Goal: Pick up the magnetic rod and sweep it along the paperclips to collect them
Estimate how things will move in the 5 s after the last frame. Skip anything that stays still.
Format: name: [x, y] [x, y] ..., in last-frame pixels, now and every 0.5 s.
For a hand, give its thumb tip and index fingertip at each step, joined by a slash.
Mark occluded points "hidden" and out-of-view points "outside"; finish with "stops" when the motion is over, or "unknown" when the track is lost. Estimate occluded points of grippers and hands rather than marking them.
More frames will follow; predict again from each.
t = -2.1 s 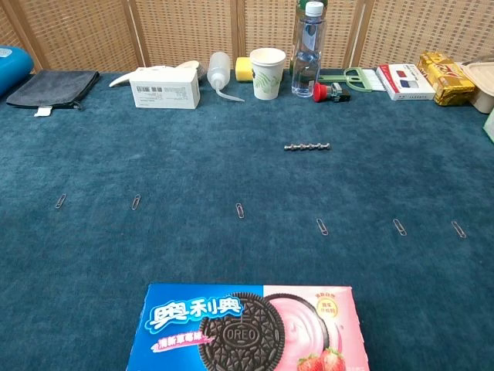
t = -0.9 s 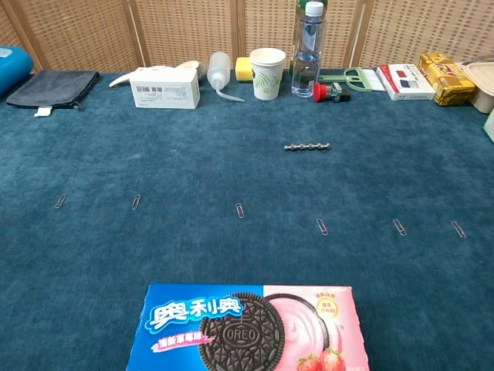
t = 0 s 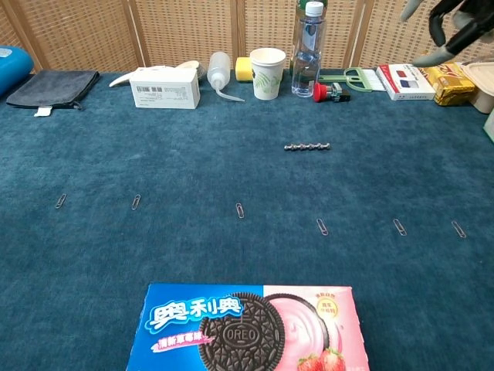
metal beaded magnetic rod: [307, 147] [307, 147] [307, 147] [307, 147] [307, 147] [307, 147] [306, 147] [302, 146] [300, 146] [294, 145] [293, 145]
five-fingered robot hand: [413, 63]/[403, 19] [385, 95]/[383, 78] [372, 121]/[369, 112] [360, 136]/[357, 129] [349, 148]/[347, 141] [346, 150]/[345, 142] [333, 148]/[333, 141] [324, 149]/[323, 143] [322, 149]/[321, 143] [313, 148]/[312, 142] [305, 146]/[306, 141]

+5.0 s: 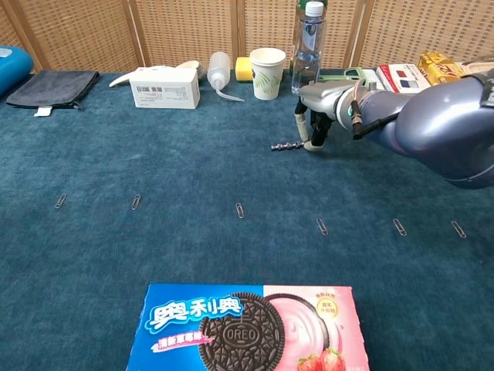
metal beaded magnetic rod: [293, 145] [294, 145] [295, 145] [306, 114] [398, 117] [464, 155] [488, 193] [480, 206] [466, 204] [428, 206] [423, 214]
silver paperclip: [458, 230] [458, 230] [458, 230] [458, 230] [458, 230] [458, 230] [458, 230] [454, 225] [445, 217] [408, 221] [404, 228]
five-fingered robot hand: [305, 146]/[306, 141] [310, 148]/[311, 142] [310, 146]/[312, 141] [322, 117]/[323, 111] [417, 119]/[416, 111] [481, 155]/[480, 147] [492, 192]/[492, 184] [492, 204]/[491, 196] [488, 201]/[486, 194] [447, 203]/[445, 196] [441, 211]/[440, 203]

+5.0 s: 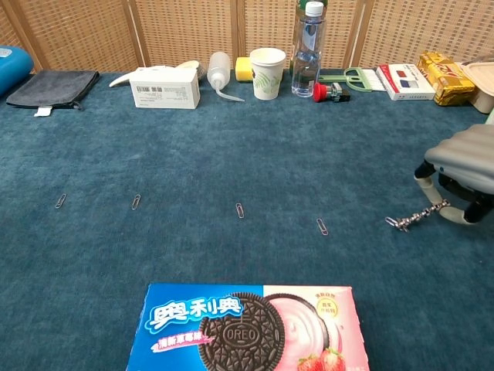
metal beaded magnetic rod: [423, 214] [381, 207] [347, 203] [320, 191] [283, 191] [266, 199] [286, 159] [338, 114] [357, 109] [350, 133] [353, 137]
silver paperclip: [404, 228] [362, 220] [328, 216] [300, 203] [266, 202] [248, 212] [268, 169] [318, 121] [337, 114] [335, 141] [340, 142]
silver paperclip: [393, 223] [352, 214] [318, 210] [291, 196] [256, 196] [239, 205] [259, 164] [310, 115] [331, 108] [329, 136] [335, 136]
silver paperclip: [322, 226] [322, 226] [312, 215] [296, 195] [262, 196] [244, 205] [264, 163] [315, 115] [335, 109] [332, 137] [338, 138]
silver paperclip: [240, 210] [240, 210] [240, 210] [240, 210] [240, 210] [242, 210] [258, 177] [309, 130] [329, 121] [324, 142] [340, 144]
five-fingered robot hand: [441, 211]/[440, 203] [400, 204]/[398, 196] [365, 201]/[364, 194] [338, 189]/[337, 182] [300, 191]/[300, 185] [283, 199]/[283, 192] [304, 160]/[304, 152] [354, 116]/[356, 109] [372, 112]/[374, 105] [371, 116]/[354, 94] [389, 91]/[370, 40]

